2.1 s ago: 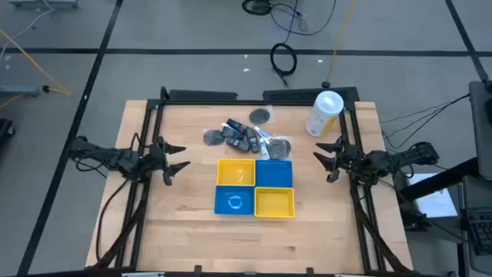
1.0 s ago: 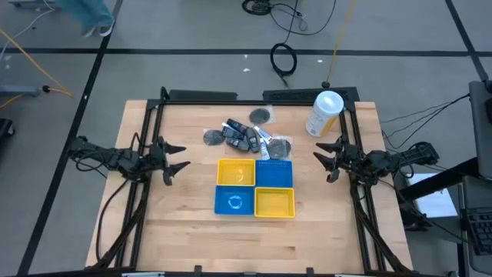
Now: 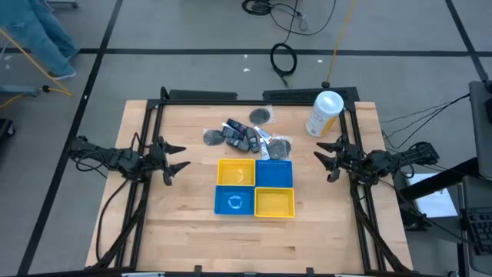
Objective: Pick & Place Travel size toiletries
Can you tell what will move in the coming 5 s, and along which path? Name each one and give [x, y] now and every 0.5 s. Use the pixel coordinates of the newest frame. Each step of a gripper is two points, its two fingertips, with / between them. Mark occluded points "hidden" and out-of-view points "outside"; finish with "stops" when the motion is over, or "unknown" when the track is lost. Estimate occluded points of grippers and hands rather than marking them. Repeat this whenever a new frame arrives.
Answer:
robot's left gripper: [188, 149]/[190, 163] [187, 147]/[190, 161] [187, 146]/[190, 160] [180, 136]/[184, 149] [181, 136]/[184, 149] [185, 138]/[189, 150] [188, 137]/[193, 150] stops
robot's right gripper: [312, 154]/[315, 147] [313, 153]/[315, 146] [298, 156]/[301, 148] [272, 138]/[276, 131] [254, 133]/[259, 125] [249, 134]/[256, 125] [247, 133]/[254, 125] [245, 136]/[253, 128] [248, 138]/[255, 132] stops

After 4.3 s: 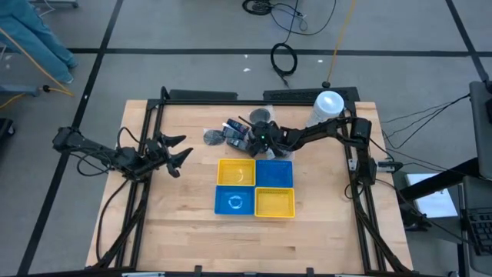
gray deodorant bottle: [252, 139] [250, 137] [248, 136] [245, 134] [241, 143] [239, 152] [239, 156] [240, 157] [240, 158] [241, 159] [238, 175]
robot's left gripper: [188, 137]/[193, 149] [187, 136]/[193, 148] [187, 136]/[192, 148] [197, 140]/[200, 153] [225, 148]/[228, 162] [247, 153]/[250, 168] [251, 153]/[254, 167] [259, 156]/[261, 170] [260, 160]/[261, 165] [259, 162]/[260, 167] [247, 183]/[248, 187]
robot's right gripper: [248, 139]/[255, 133] [248, 141]/[254, 135] [244, 134]/[250, 128] [239, 139]/[243, 129] [234, 147]/[238, 137] [234, 160]/[236, 148] [235, 163]/[237, 151] [235, 170]/[236, 158] [235, 171]/[237, 155] [240, 165]/[242, 151] [255, 165]/[257, 151]

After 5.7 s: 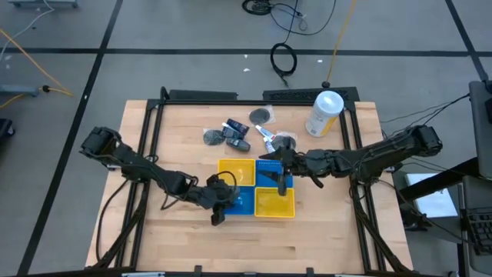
white toothpaste tube with red mark: [265, 133] [265, 133] [265, 133] [265, 133] [265, 133] [265, 133] [265, 133] [265, 133] [264, 133] [260, 133] [255, 142]
robot's left gripper: [234, 201]/[234, 206] [235, 202]/[236, 208] [237, 199]/[239, 210] [243, 189]/[244, 201] [246, 163]/[247, 176] [247, 147]/[250, 160] stops
robot's right gripper: [257, 169]/[259, 157] [258, 170]/[260, 158] [259, 167]/[262, 155] [265, 143]/[271, 134] [264, 138]/[270, 131] [260, 135]/[266, 128] [259, 135]/[264, 128] [260, 134]/[263, 131] [261, 133]/[262, 132] [258, 129]/[258, 128] [253, 143]/[254, 143]

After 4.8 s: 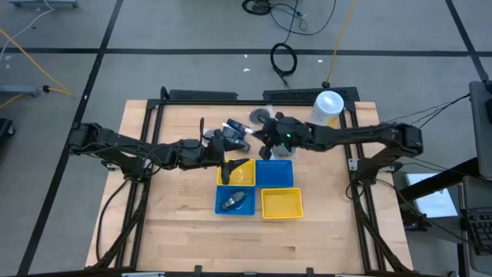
white toothpaste tube with red mark: [256, 134] [254, 152] [253, 155] [252, 156] [253, 158] [253, 163] [252, 169] [258, 179] [265, 196] [271, 204] [275, 207]
robot's left gripper: [246, 146]/[249, 159] [246, 145]/[249, 157] [246, 146]/[249, 158] [248, 152]/[249, 161] [249, 156]/[249, 158] [249, 160]/[249, 162] [247, 166]/[247, 168] [252, 175]/[252, 177] [261, 194]/[261, 196] [267, 202]/[267, 204] [273, 203]/[273, 206]
robot's right gripper: [254, 134]/[254, 134] [254, 153]/[254, 152] [253, 154]/[253, 154] [252, 155]/[252, 155] [252, 156]/[252, 155] [252, 163]/[252, 160] [252, 170]/[253, 158] [269, 185]/[267, 170] [273, 189]/[271, 174] stops

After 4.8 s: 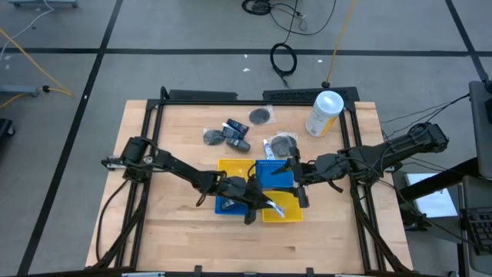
robot's left gripper: [273, 203]/[273, 206] [273, 202]/[273, 205] [272, 199]/[272, 207] [268, 191]/[268, 204] [260, 177]/[262, 189] [259, 175]/[262, 187] [259, 175]/[262, 187] [259, 175]/[262, 187] [259, 175]/[262, 187] [259, 175]/[262, 187] [259, 169]/[263, 181]
robot's right gripper: [273, 188]/[271, 174] [274, 188]/[272, 175] [274, 189]/[272, 175] [276, 174]/[278, 162] [284, 144]/[290, 137] [283, 140]/[289, 134] [284, 138]/[290, 132] [283, 139]/[288, 134] [280, 144]/[286, 139] [281, 141]/[282, 141] [278, 136]/[278, 136]

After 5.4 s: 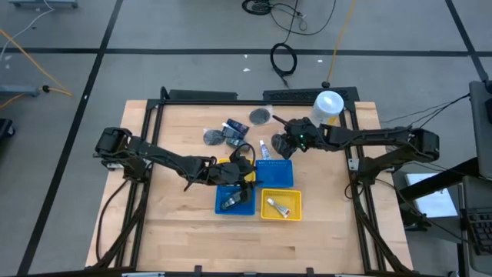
dark round item in clear wrapper: [280, 142] [279, 142] [278, 142] [277, 143] [273, 149] [269, 155] [265, 159] [265, 159] [254, 161] [236, 165] [233, 169]
robot's left gripper: [259, 169]/[263, 181] [259, 169]/[263, 181] [259, 169]/[263, 182] [258, 168]/[262, 180] [250, 155]/[255, 167] [256, 151]/[260, 164] [263, 154]/[265, 166] [263, 160]/[263, 160] [252, 164]/[252, 165] [234, 167]/[234, 167] [234, 170]/[234, 172]
robot's right gripper: [281, 135]/[281, 135] [281, 135]/[281, 135] [281, 135]/[281, 135] [275, 137]/[275, 137] [272, 145]/[272, 145] [272, 152]/[272, 152] [271, 154]/[271, 154] [271, 155]/[271, 154] [271, 158]/[272, 153] stops

